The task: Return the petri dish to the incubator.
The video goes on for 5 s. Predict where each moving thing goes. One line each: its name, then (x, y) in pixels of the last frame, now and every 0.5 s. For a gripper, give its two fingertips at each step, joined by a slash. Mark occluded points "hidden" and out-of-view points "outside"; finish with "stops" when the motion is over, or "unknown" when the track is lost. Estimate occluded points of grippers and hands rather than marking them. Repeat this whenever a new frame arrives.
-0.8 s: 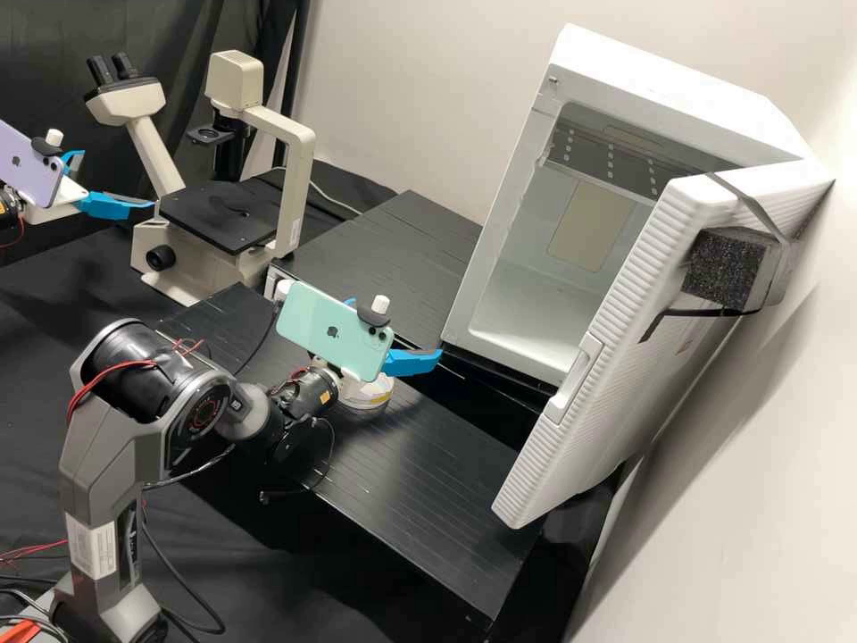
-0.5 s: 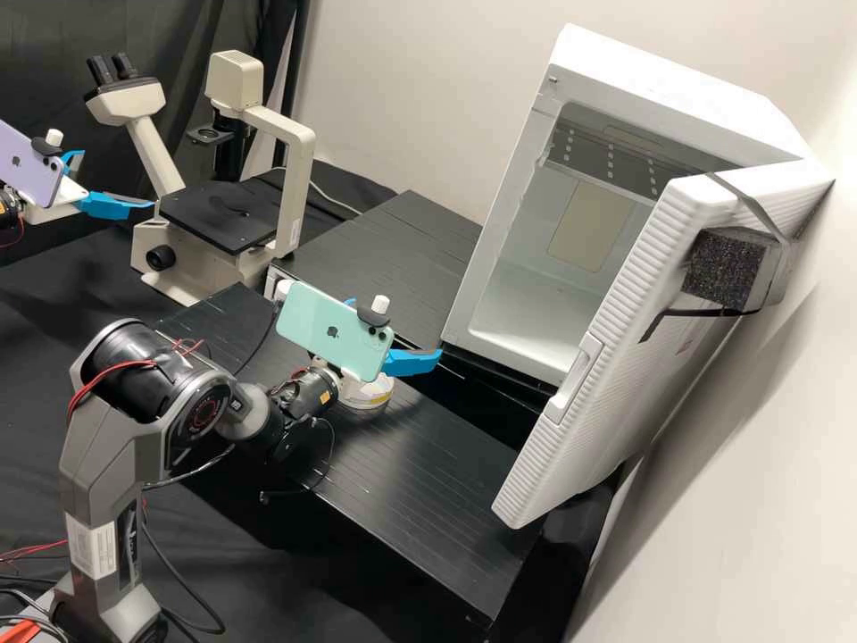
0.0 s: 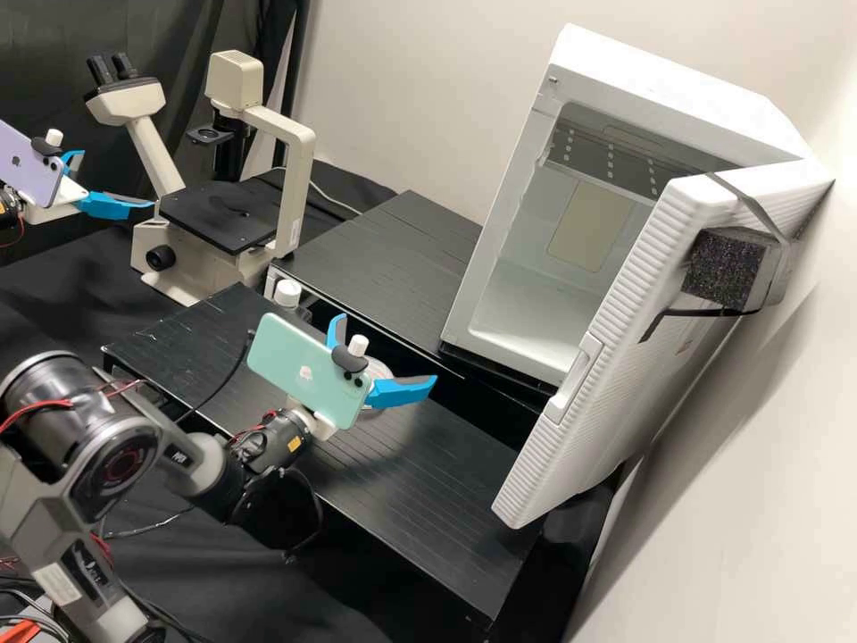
clear petri dish: (359, 383) (359, 383) (359, 383) (359, 383) (359, 383) (359, 383) (360, 380) (359, 378) (383, 385) (460, 371) (516, 353)
robot's right gripper: (428, 383)/(343, 324) (402, 422)/(316, 364) (387, 414)/(298, 361) (387, 419)/(300, 367) (392, 418)/(308, 366) (384, 405)/(329, 370) (386, 402)/(330, 367) (387, 402)/(332, 368) (392, 399)/(335, 366) (491, 400)/(438, 354) (573, 370)/(522, 325)

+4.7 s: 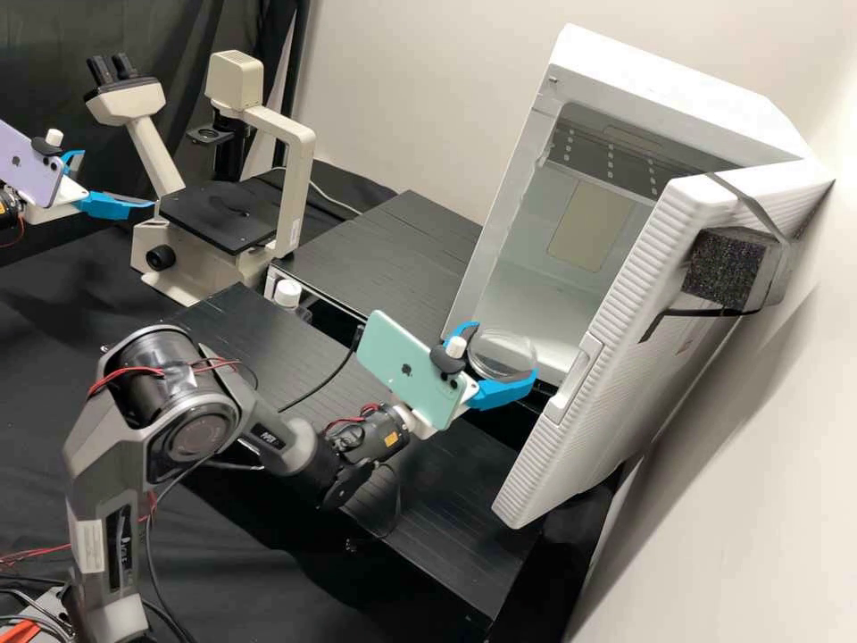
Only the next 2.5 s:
clear petri dish: (501, 358) (525, 350) (550, 342) (574, 334) stops
robot's right gripper: (526, 378)/(473, 334) (593, 362)/(542, 319) (596, 342)/(547, 304) (602, 345)/(553, 310) (608, 354)/(536, 301) (599, 357)/(528, 304)

